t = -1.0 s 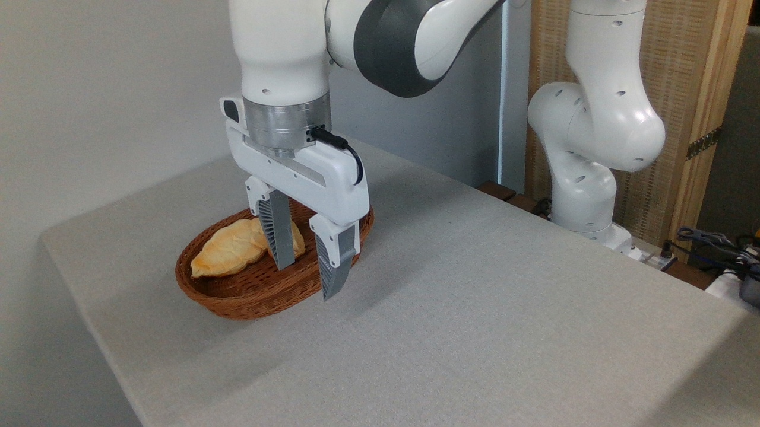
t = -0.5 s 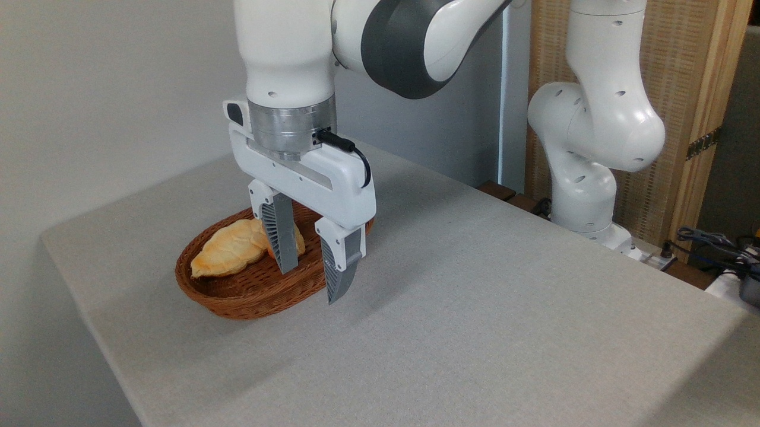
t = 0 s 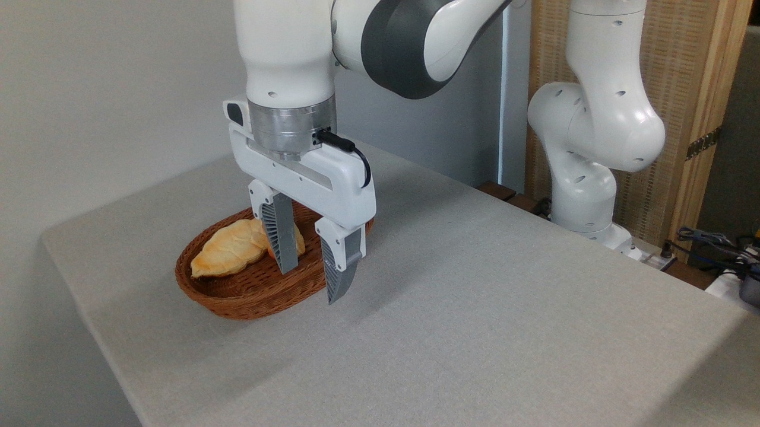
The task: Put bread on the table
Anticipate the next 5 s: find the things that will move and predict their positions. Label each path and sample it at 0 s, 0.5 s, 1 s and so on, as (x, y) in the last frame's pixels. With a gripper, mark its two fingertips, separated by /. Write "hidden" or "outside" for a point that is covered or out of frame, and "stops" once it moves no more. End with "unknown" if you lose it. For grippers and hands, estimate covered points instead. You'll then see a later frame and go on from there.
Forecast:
round golden bread roll: (281, 241) (281, 241) (281, 241) (281, 241) (281, 241) (281, 241) (281, 241) (280, 236) (293, 240) (324, 266) (346, 299)
robot gripper: (286, 273)/(330, 304) (287, 273)/(332, 304) (286, 266)/(328, 297) (269, 235)/(303, 264) (262, 218)/(288, 245) (266, 221)/(290, 247) (271, 225)/(292, 249) (272, 223)/(287, 240) (282, 223)/(299, 241) (310, 250)/(330, 269) (332, 284)/(353, 304)

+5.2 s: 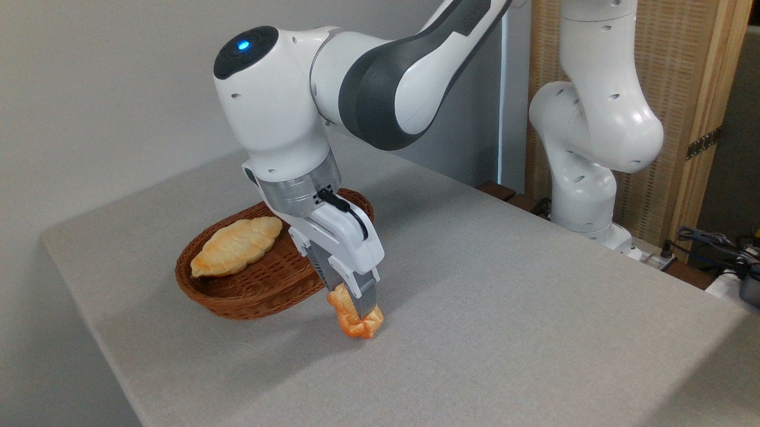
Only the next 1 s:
round golden bread roll: (355, 312) (339, 324) (323, 336)
robot gripper: (341, 298)/(362, 318) (305, 276)/(333, 302) (270, 255)/(304, 287)

